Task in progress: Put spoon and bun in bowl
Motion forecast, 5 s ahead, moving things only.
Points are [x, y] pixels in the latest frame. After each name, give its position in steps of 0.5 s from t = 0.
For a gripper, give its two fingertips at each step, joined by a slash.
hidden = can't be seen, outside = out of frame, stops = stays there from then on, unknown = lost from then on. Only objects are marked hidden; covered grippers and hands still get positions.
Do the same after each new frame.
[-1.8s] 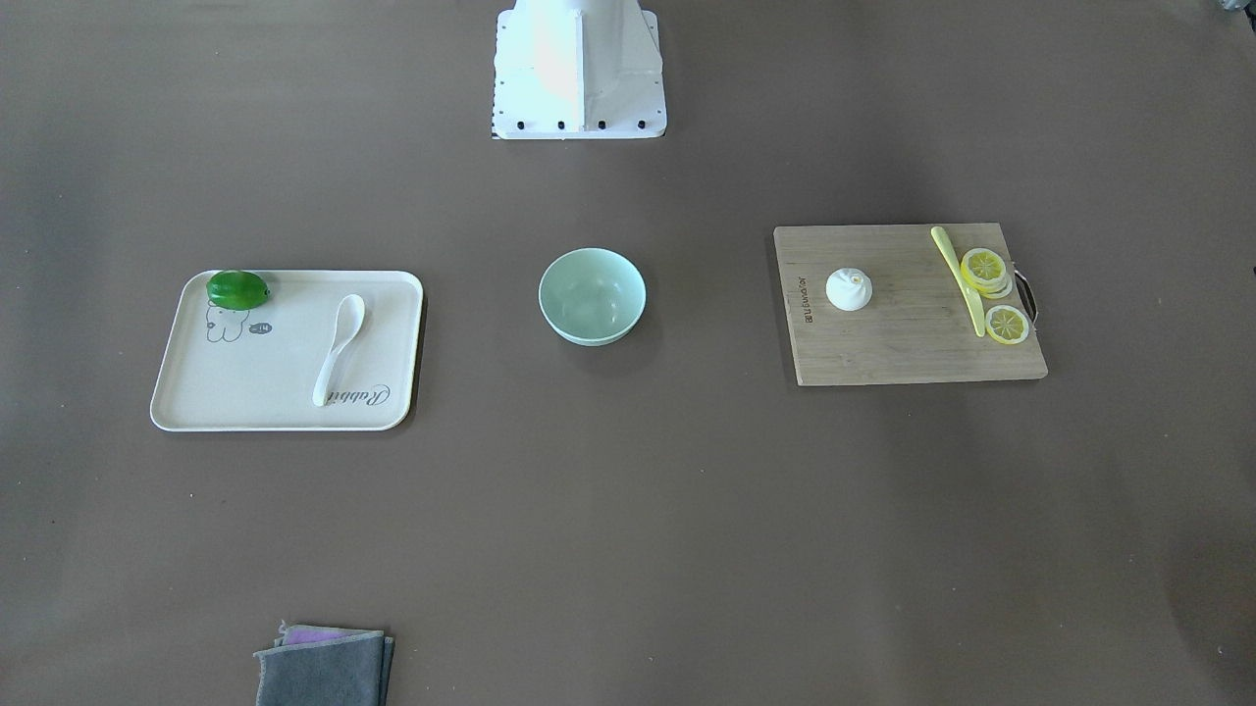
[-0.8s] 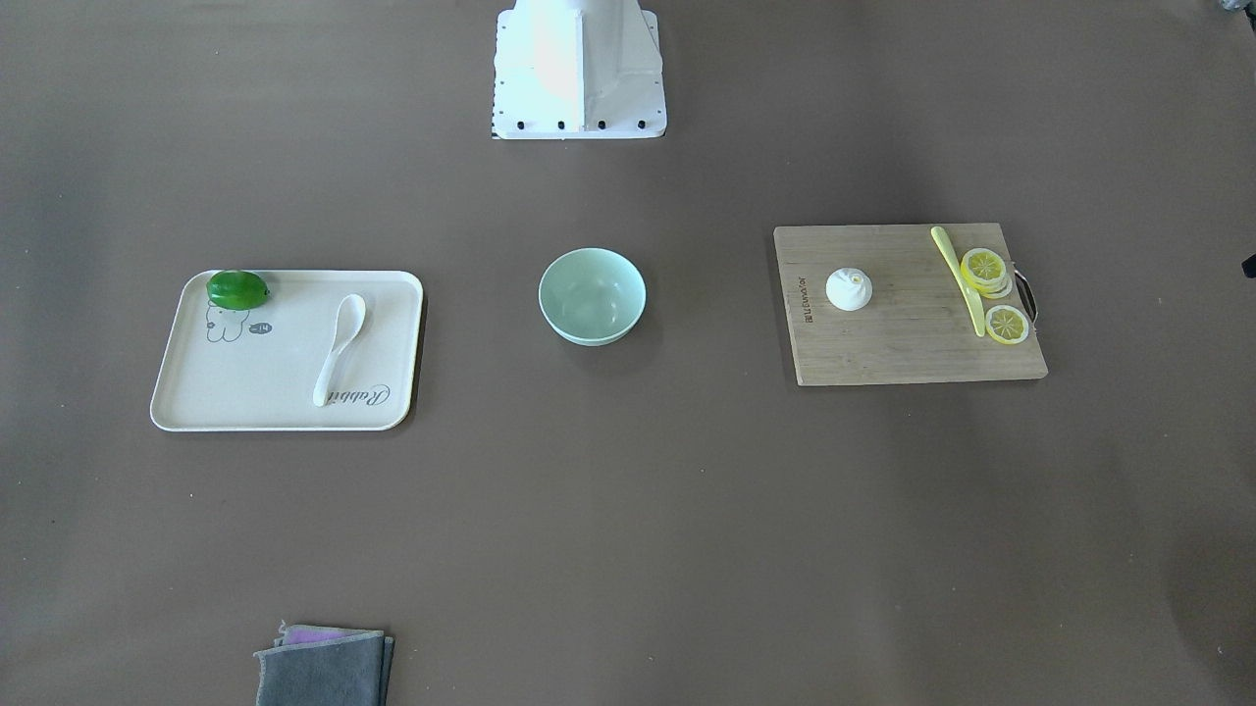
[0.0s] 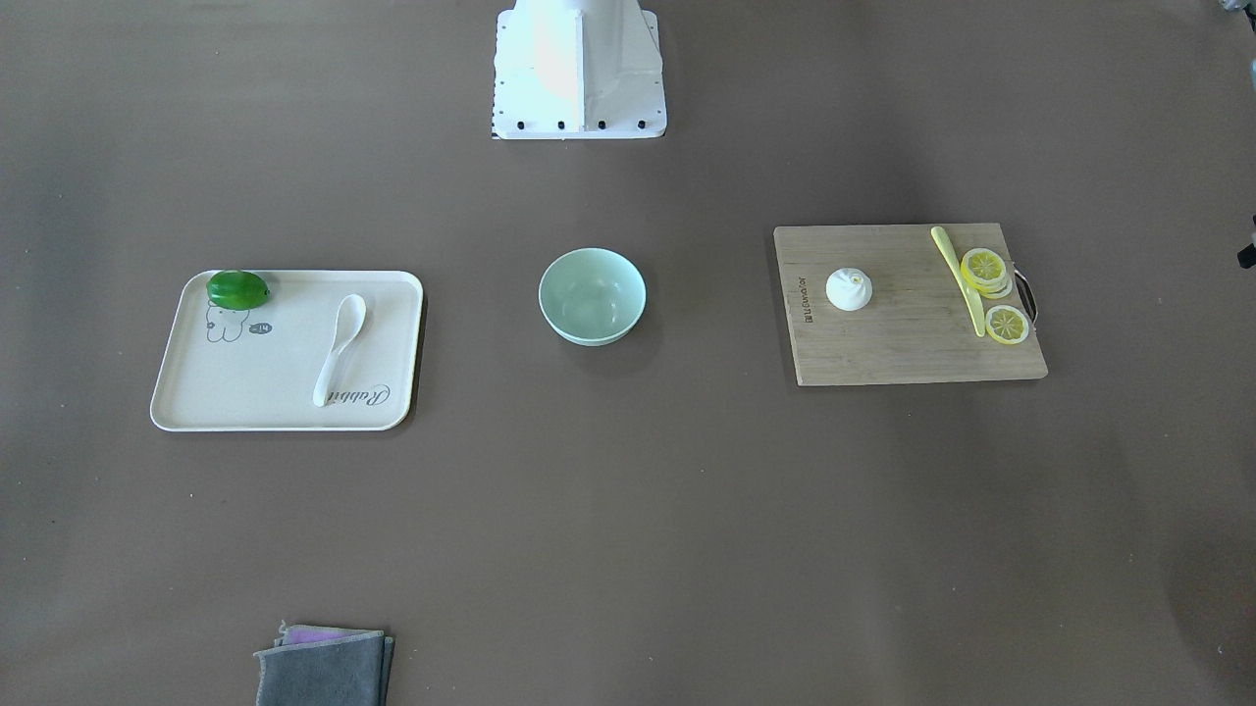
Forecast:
white spoon: [339, 345] [339, 345] [339, 345] [339, 345] [339, 345] [339, 345] [339, 345] [339, 345] [339, 345] [365, 342] [404, 338]
robot's left gripper: outside/[1241, 266] outside/[1233, 268] outside/[1226, 273] outside/[1225, 279] [1243, 329]/[1166, 300] [1084, 357]/[1010, 337] [949, 373]/[880, 356] [930, 373]/[861, 358] [931, 373]/[861, 358] [932, 371]/[864, 356] [926, 346]/[861, 333]
robot's right gripper: outside outside outside outside outside [166, 367]/[87, 386] [290, 365]/[223, 375] [328, 364]/[278, 367] [348, 359]/[305, 361] [345, 356]/[333, 357] [417, 352]/[405, 352]

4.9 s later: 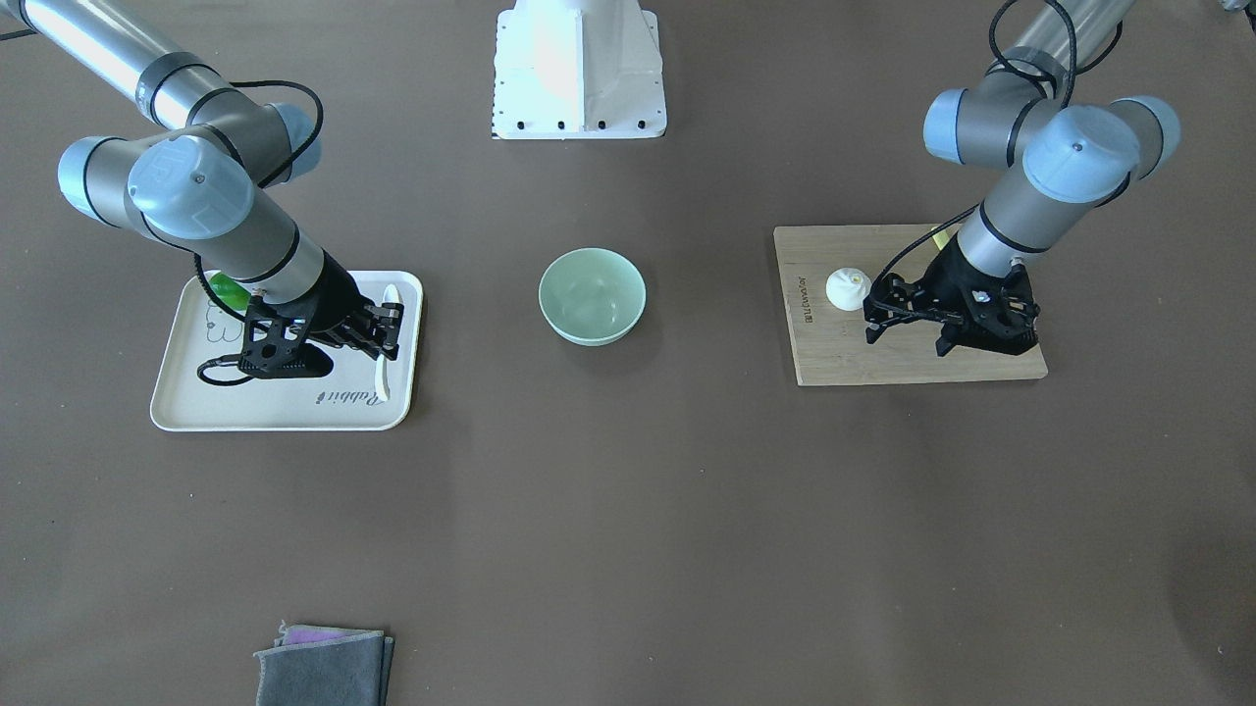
white spoon: [387, 339] [460, 333] [534, 327] [593, 321] stops
white bun: [848, 288] [845, 286] [842, 284] [820, 281] [726, 275] [631, 269] [583, 278] stops
robot's left gripper: [930, 354]/[864, 342] [906, 319]/[846, 304] [878, 300]/[831, 288] [843, 289]/[826, 285] [761, 290]/[748, 286] [632, 273]/[623, 270] [655, 281]/[598, 263] [850, 313]/[782, 289] [1132, 327]/[1055, 297] outside/[1234, 285] outside
robot's right gripper: [393, 354]/[382, 355] [513, 328]/[502, 328] [574, 309]/[563, 309] [597, 323]/[569, 321] [552, 333]/[488, 327] [358, 319]/[292, 319] [284, 324]/[217, 325] [187, 327]/[117, 332] [11, 321]/outside outside outside

